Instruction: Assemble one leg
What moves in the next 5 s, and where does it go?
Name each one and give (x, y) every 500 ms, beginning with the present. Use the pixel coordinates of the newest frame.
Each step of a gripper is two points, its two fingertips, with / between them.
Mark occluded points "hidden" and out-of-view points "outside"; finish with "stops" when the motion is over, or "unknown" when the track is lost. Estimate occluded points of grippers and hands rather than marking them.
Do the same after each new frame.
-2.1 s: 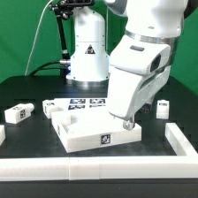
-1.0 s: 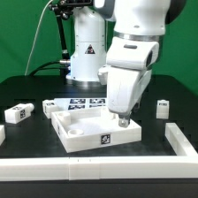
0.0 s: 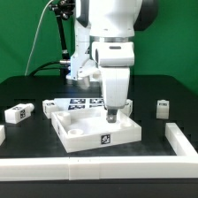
white square tabletop: (94, 127) (94, 127) (94, 127) (94, 127) (94, 128) (94, 129) (96, 131) (107, 135) (122, 140) (134, 142) (135, 143)
gripper: (111, 120)/(107, 110) (109, 119)/(105, 109) (102, 113)/(96, 104) (93, 120)/(86, 110) (93, 123)/(87, 112) (90, 118)/(89, 116) (90, 117)/(89, 116) (102, 122)/(102, 121) (124, 126)/(123, 125) (133, 128)/(132, 127) (133, 130)/(133, 129)

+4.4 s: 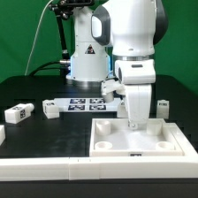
gripper: (133, 127)/(133, 126) (133, 130)/(133, 129) (134, 132)/(132, 127) (135, 135)/(130, 124) (136, 125)/(132, 115) (134, 111)/(133, 103) (129, 110)/(141, 103) (139, 108)/(161, 103) (149, 106)/(176, 103) (151, 105)/(178, 104) (147, 104)/(173, 104)

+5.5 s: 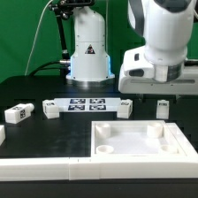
white table leg with tags: (163, 109) (163, 109) (163, 109) (163, 109) (163, 109) (164, 106) (163, 90) (163, 92) (160, 87) (160, 92) (154, 94)
gripper: (146, 101)/(172, 102) (150, 104)/(175, 105) (153, 107)/(178, 108) (153, 108)/(173, 109) (158, 108)/(169, 109) (157, 105)/(168, 105) (157, 90)/(169, 90) (153, 97)/(166, 96) (154, 89)/(167, 88) (152, 93)/(165, 91) (147, 93)/(161, 91)

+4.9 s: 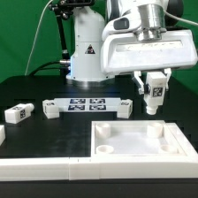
white table leg with tags: (154, 93) (154, 100) (162, 110) (170, 120) (171, 127) (169, 131) (167, 131) stops
gripper: (148, 93)/(161, 91) (148, 102)/(162, 101) (163, 121)/(178, 119) (162, 121)/(178, 120) (162, 127)/(177, 125) (159, 133)/(173, 131) (157, 134)/(175, 132) (149, 135)/(183, 131) (152, 116)/(186, 113) (151, 124)/(186, 119) (148, 125)/(183, 118)

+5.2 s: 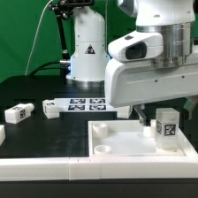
gripper: (148, 125)/(183, 119) (158, 124)/(173, 121) (161, 123)/(178, 123) (163, 121)/(178, 124) (158, 121)/(184, 125) (155, 124)/(193, 123) (156, 127)/(186, 121) (164, 126)/(177, 123) (163, 125)/(179, 124) (161, 124)/(177, 127) (159, 124)/(178, 128)

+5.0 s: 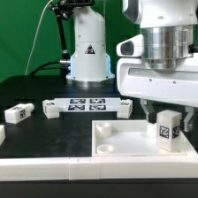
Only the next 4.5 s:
gripper: (159, 124)/(178, 128) (154, 122)/(192, 126) (157, 125)/(193, 122) (157, 127)/(185, 120) (160, 126)/(177, 122) (162, 126)/(175, 123) (162, 124)/(179, 125) (161, 123)/(177, 126) (156, 121)/(189, 127) (152, 123)/(190, 123)

